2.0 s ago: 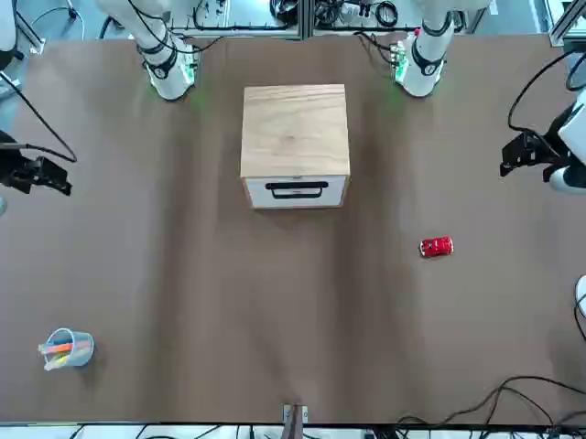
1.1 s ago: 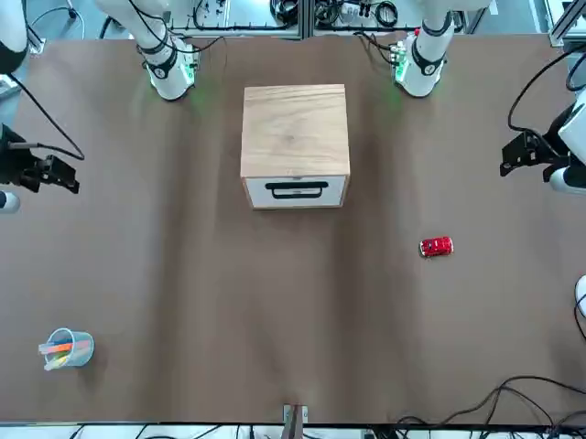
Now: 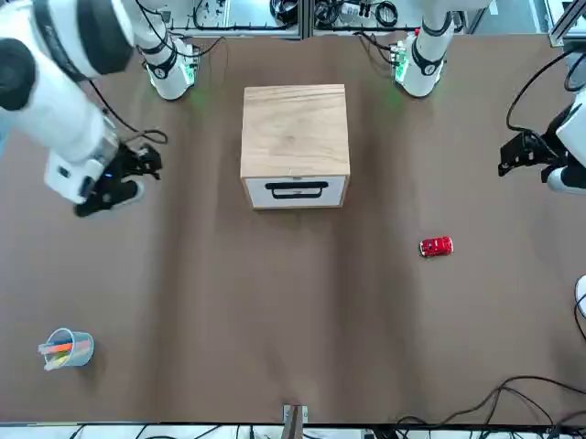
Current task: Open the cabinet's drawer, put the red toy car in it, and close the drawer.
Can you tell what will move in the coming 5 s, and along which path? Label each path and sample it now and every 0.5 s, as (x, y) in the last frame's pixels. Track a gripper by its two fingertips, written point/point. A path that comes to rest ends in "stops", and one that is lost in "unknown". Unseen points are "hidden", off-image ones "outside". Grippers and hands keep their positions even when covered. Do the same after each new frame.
left gripper: (158, 179)/(161, 166) (184, 181)/(187, 168) (201, 193)/(205, 180) (217, 205)/(219, 193) (230, 207)/(229, 195) (243, 209)/(239, 198) (259, 210)/(254, 199) (279, 208)/(274, 199) (294, 204)/(288, 196) (296, 202)/(289, 196) (296, 197)/(289, 190)
right gripper: (500, 177)/(499, 166) (468, 169)/(468, 157) (428, 165)/(426, 153) (390, 164)/(387, 152) (373, 174)/(370, 163) (356, 183)/(353, 174) (345, 189)/(342, 180) stops

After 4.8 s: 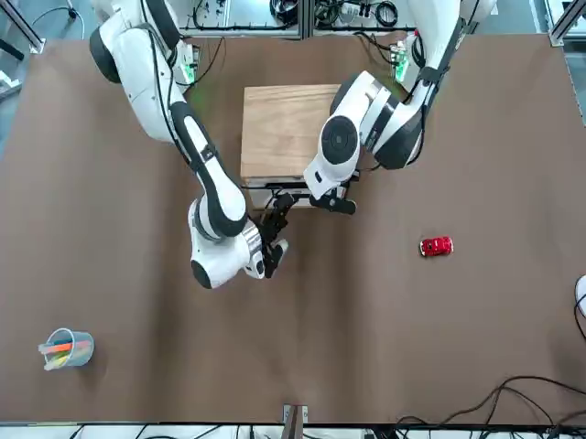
white-front wooden drawer with black handle: (295, 165) (295, 165) (295, 165) (295, 165) (295, 165) (295, 166) (295, 167) (295, 169) (295, 174) (295, 181) (295, 190)
left gripper: (296, 199)/(288, 193) (297, 194)/(290, 187) (295, 193)/(290, 187) (295, 193)/(290, 187) (295, 193)/(290, 187) (295, 195)/(290, 190) (295, 198)/(290, 193) (295, 202)/(290, 196) (295, 209)/(290, 203) (295, 217)/(291, 212) (296, 230)/(292, 225)

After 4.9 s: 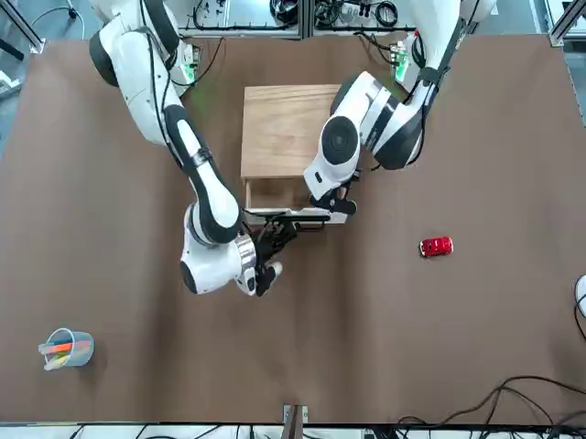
white-front wooden drawer with black handle: (295, 188) (295, 198) (295, 201) stops
left gripper: (296, 228)/(292, 222) (296, 241)/(293, 234) (296, 246)/(293, 238) (297, 248)/(294, 240) (296, 252)/(293, 243) (287, 258)/(283, 250) (263, 263)/(261, 256) (230, 261)/(227, 254) (188, 263)/(185, 255) (141, 266)/(138, 257) (110, 257)/(108, 246)
right gripper: (342, 188)/(340, 179) (342, 188)/(340, 179) (342, 188)/(340, 179) (342, 188)/(340, 179) (342, 188)/(340, 179) (343, 189)/(340, 180) (351, 192)/(348, 182) (377, 201)/(375, 190) (414, 226)/(414, 211) (447, 252)/(452, 229) (450, 259)/(448, 228)

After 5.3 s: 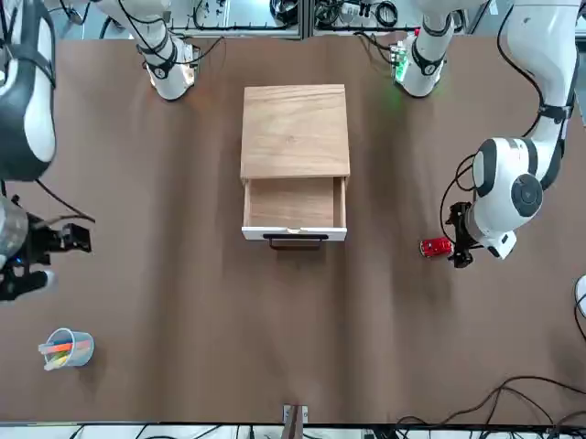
red toy car: (436, 247) (436, 247) (436, 247) (436, 247) (430, 242) (420, 233) (403, 222) (359, 202) (326, 197) (313, 198) (309, 199)
left gripper: (91, 252)/(90, 240) (62, 213)/(62, 203) (59, 191)/(60, 181) (63, 189)/(64, 179) (65, 187)/(67, 177) (68, 185)/(70, 175) (71, 184)/(73, 174) (76, 184)/(79, 174) (91, 181)/(92, 171) (101, 186)/(103, 176) (108, 190)/(110, 180)
right gripper: (451, 262)/(445, 228) (446, 262)/(440, 229) (441, 263)/(436, 230) (441, 260)/(436, 235) (434, 254)/(430, 232) (425, 247)/(420, 223) (407, 237)/(403, 212) (362, 214)/(360, 191) (325, 209)/(327, 187) (310, 211)/(314, 188) (305, 212)/(309, 189)

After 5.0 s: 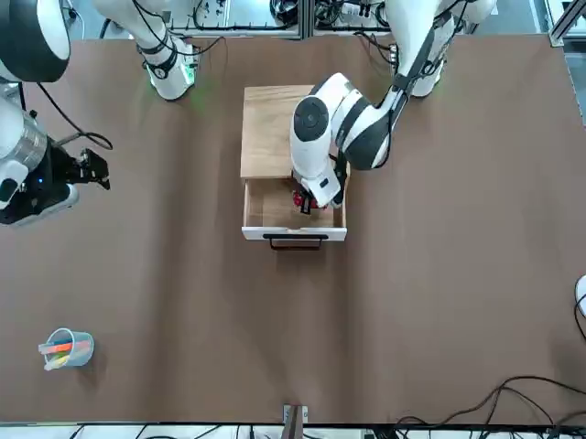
left gripper: (108, 190)/(110, 180) (111, 193)/(112, 182) (121, 198)/(122, 187) (152, 200)/(152, 189) (183, 202)/(183, 190) (223, 216)/(222, 204) (252, 232)/(250, 220) (266, 240)/(265, 229) (275, 243)/(274, 232) (283, 244)/(282, 234) (286, 242)/(285, 234)
right gripper: (305, 212)/(309, 189) (302, 216)/(308, 193) (302, 219)/(307, 196) (316, 217)/(320, 197) (336, 219)/(340, 202) (379, 211)/(379, 200) (413, 198)/(410, 188) (464, 187)/(461, 175) (490, 173)/(488, 161) (511, 158)/(509, 147) (504, 149)/(503, 138)

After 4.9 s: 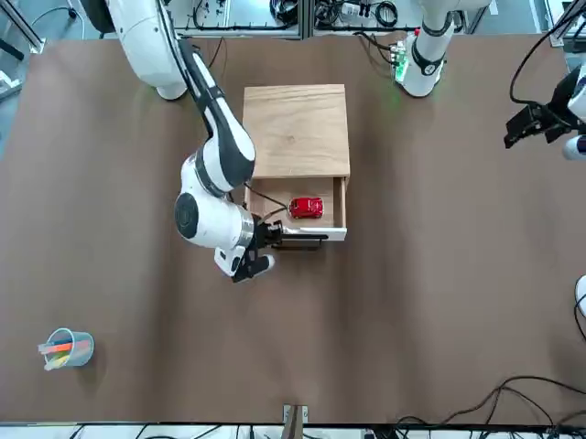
white-front wooden drawer with black handle: (295, 204) (295, 199) (295, 183) (295, 170) (295, 165) stops
red toy car: (306, 208) (306, 202) (306, 185) hidden hidden hidden hidden hidden hidden hidden hidden
left gripper: (286, 243)/(285, 235) (287, 236)/(287, 229) (288, 215)/(287, 208) (290, 197)/(289, 189) (290, 189)/(289, 182) (272, 205)/(271, 197) (241, 232)/(240, 223) (209, 259)/(209, 249) (156, 272)/(155, 261) (97, 245)/(97, 235) (62, 214)/(64, 204)
right gripper: (506, 148)/(505, 137) (495, 153)/(494, 141) (497, 158)/(495, 147) (500, 172)/(498, 161) (503, 179)/(501, 168) stops

